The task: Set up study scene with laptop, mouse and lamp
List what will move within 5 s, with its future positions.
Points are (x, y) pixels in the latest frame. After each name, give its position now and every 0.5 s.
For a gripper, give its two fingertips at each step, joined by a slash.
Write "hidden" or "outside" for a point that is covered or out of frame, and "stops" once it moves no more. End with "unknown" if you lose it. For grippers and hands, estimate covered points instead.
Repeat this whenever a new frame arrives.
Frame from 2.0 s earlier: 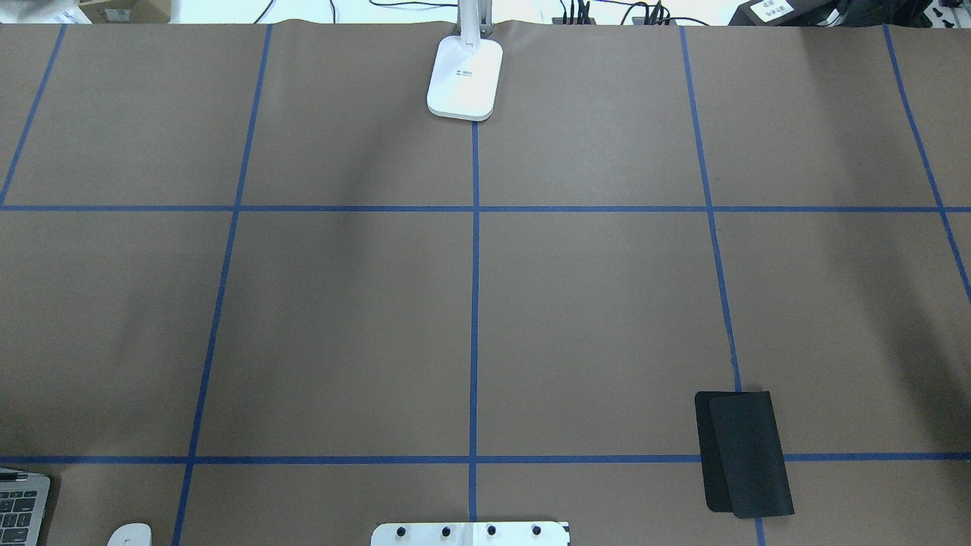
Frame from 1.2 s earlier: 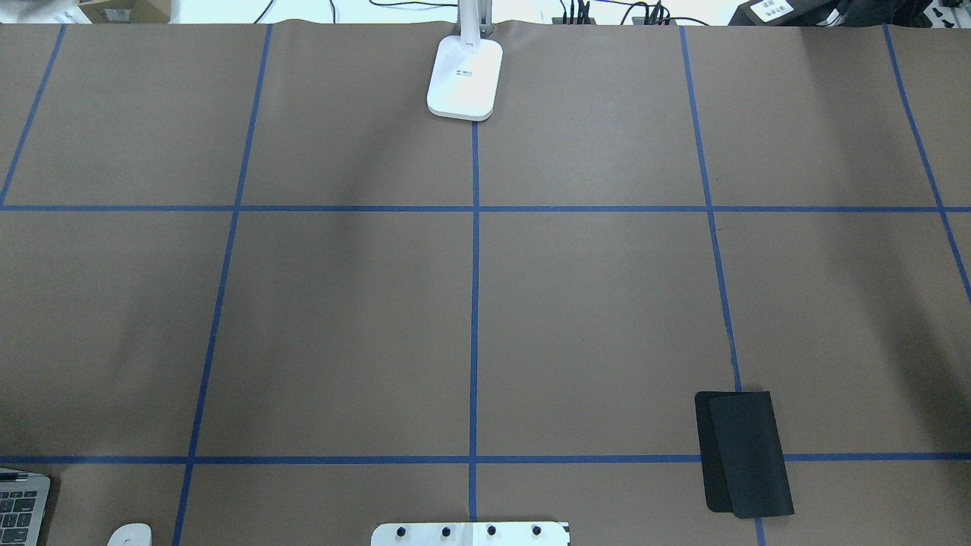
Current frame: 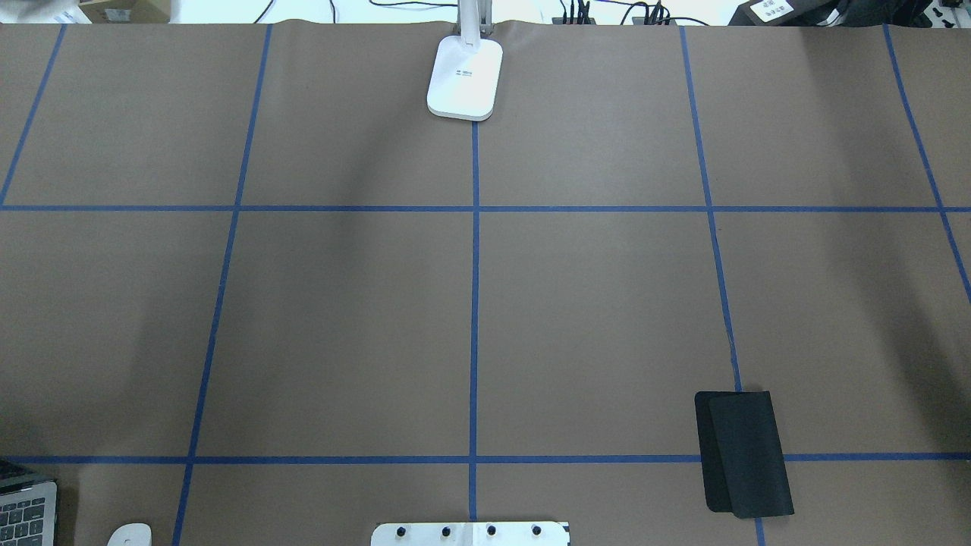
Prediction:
grey open laptop: (24, 508) (25, 505) (26, 500) (31, 472) (35, 417) (61, 340) (95, 258) (152, 240) (191, 220) (232, 203) (283, 195)
robot's left gripper: outside outside outside outside outside outside outside (117, 152)/(117, 155) (178, 136)/(178, 140) (203, 101)/(202, 105) (291, 93)/(290, 97)

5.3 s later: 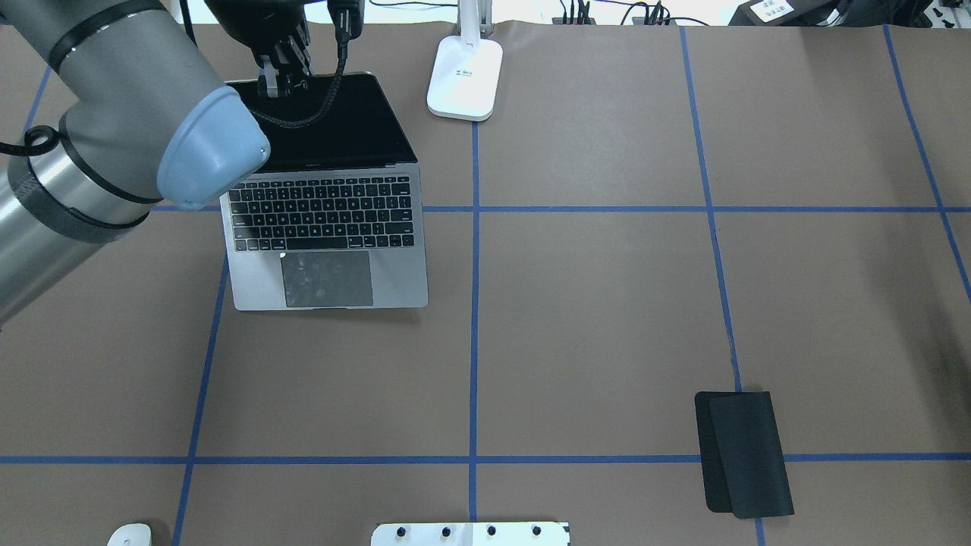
grey open laptop: (317, 190) (325, 202) (325, 223) (331, 226) (337, 232) (335, 216) stops
robot's left gripper: (309, 90)/(309, 94) (325, 107)/(325, 110) (331, 126)/(330, 129) (348, 130)/(348, 134) (361, 141)/(361, 145) (359, 134)/(359, 152) (325, 113)/(328, 153) (125, 155)/(164, 219) outside outside outside
robot's right gripper: outside outside outside outside outside outside outside (930, 231)/outside (854, 337)/(902, 325) (803, 416)/(858, 403) (778, 419)/(832, 411)

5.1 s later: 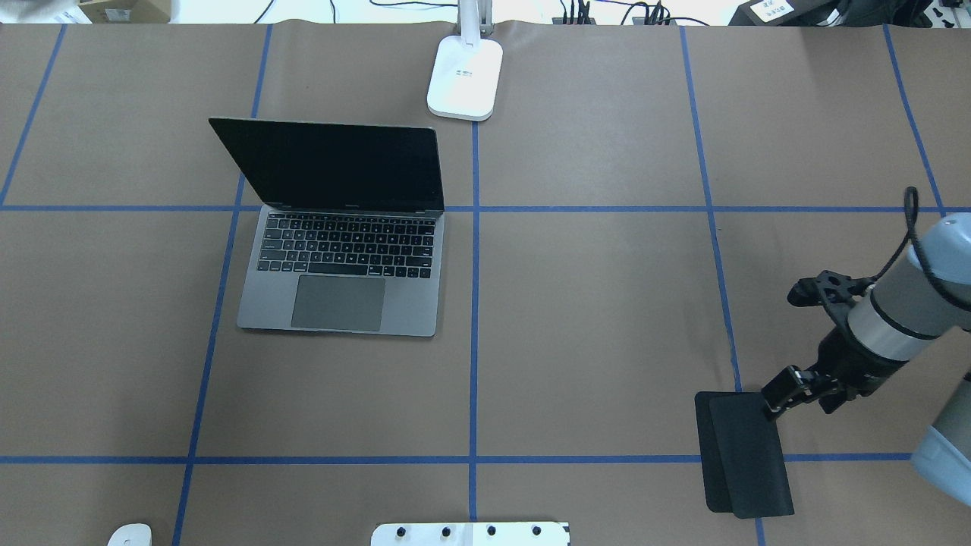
black mouse pad: (743, 454) (743, 454) (743, 454) (743, 454) (742, 454) (741, 454) (738, 452) (733, 433) (730, 379) (722, 284) (677, 228)
robot's right gripper: (770, 417)/(823, 410) (747, 426)/(800, 419) (743, 437)/(793, 429) (747, 446)/(786, 439) (750, 449)/(789, 443) (755, 455)/(782, 450) (762, 450)/(770, 449) (759, 431)/(761, 431) (757, 362)/(760, 362) (736, 279)/(739, 278) (684, 213)/(687, 211)

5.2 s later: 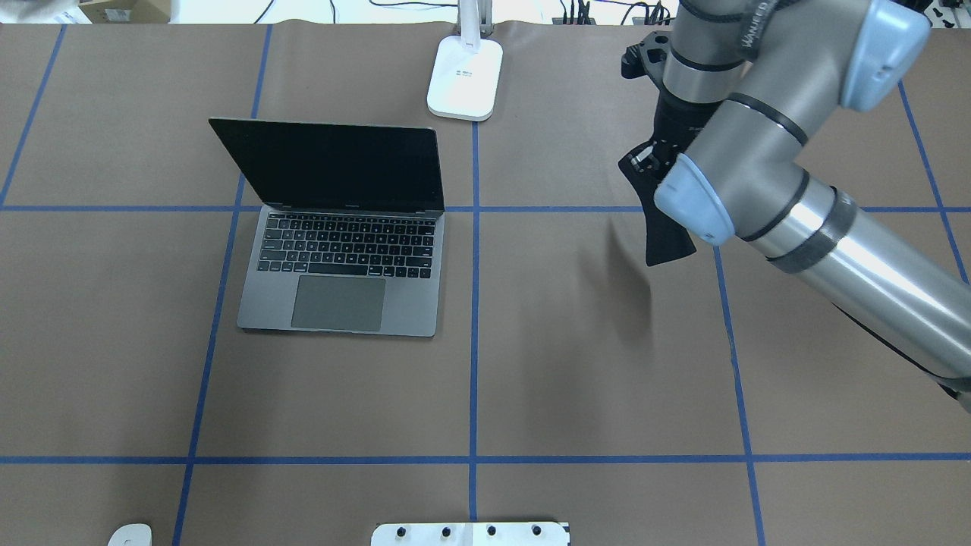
black mouse pad: (658, 205) (637, 202) (626, 202) (612, 239) (599, 265) stops
robot's left gripper: outside outside outside outside outside outside outside/(56, 390) (41, 461)/(109, 455) (61, 516)/(131, 511) (90, 531)/(157, 529) outside
robot's right gripper: (663, 200)/(666, 199) (625, 194)/(628, 193) (627, 199)/(632, 198) (619, 203)/(650, 196) (602, 194)/(666, 177) (620, 198)/(680, 178) (632, 204)/(691, 183) (662, 215)/(721, 192) stops

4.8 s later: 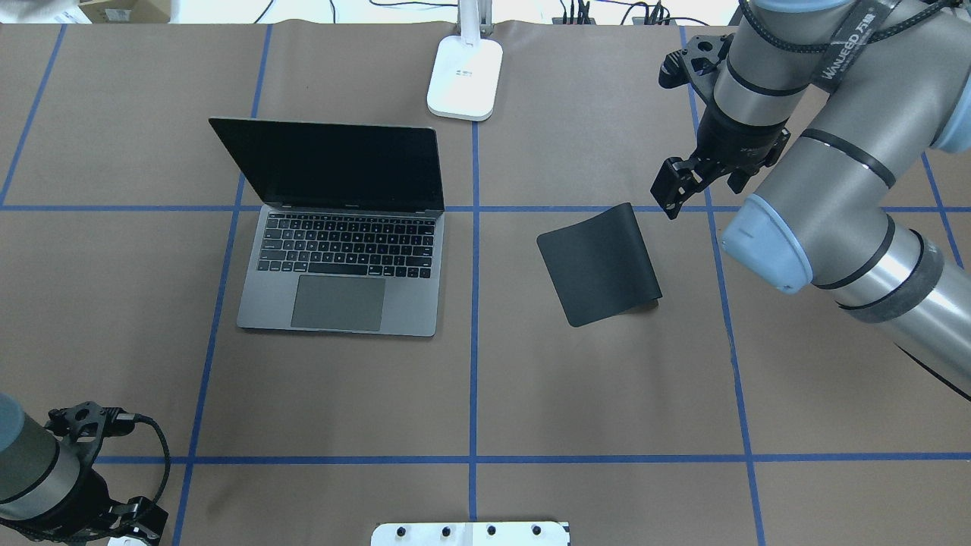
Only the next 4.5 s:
robot's left gripper: (88, 542)/(155, 541) outside outside outside outside outside outside outside outside outside

